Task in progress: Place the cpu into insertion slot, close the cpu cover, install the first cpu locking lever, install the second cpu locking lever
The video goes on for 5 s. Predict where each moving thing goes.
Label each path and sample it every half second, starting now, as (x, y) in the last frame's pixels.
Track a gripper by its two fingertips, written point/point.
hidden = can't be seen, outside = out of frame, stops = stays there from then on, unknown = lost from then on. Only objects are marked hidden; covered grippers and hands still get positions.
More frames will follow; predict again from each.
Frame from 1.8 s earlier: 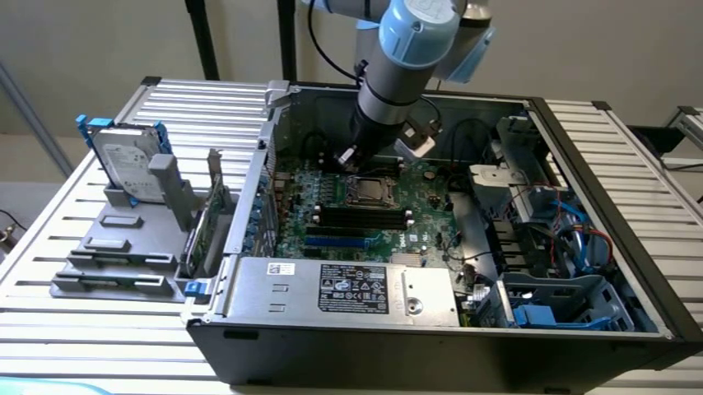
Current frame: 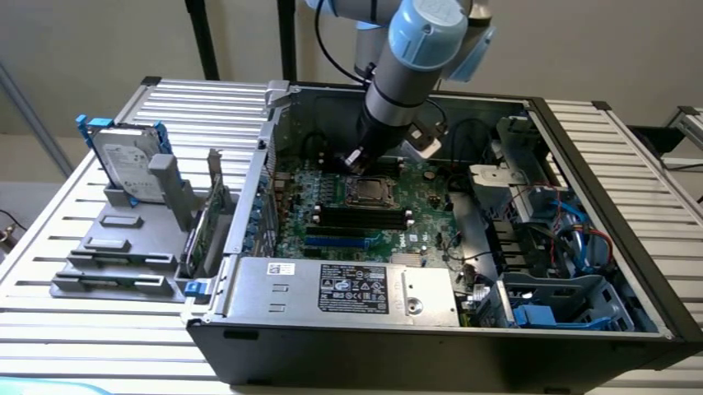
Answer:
gripper: (360, 176)/(360, 176) (361, 176)/(361, 176) (363, 176)/(364, 176) (366, 177)/(366, 176) (369, 177)/(369, 177) (372, 177)/(373, 177) stops

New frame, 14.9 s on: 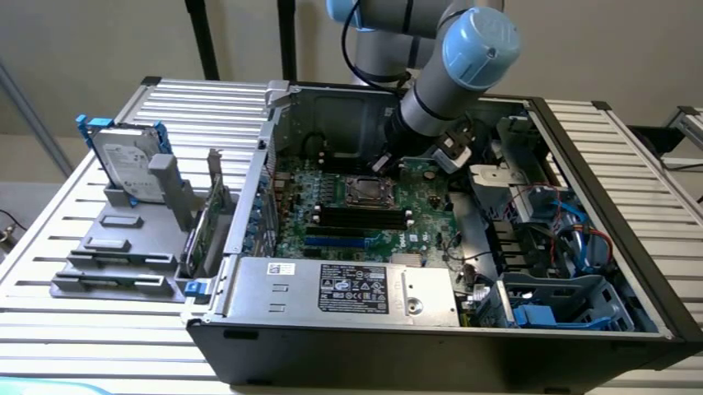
gripper: (376, 176)/(377, 176) (376, 177)/(376, 177) (376, 176)/(376, 175) (376, 176)/(376, 176) (376, 175)/(376, 175) (376, 173)/(376, 172) (374, 170)/(374, 170) (366, 170)/(367, 170) (360, 170)/(360, 169) stops

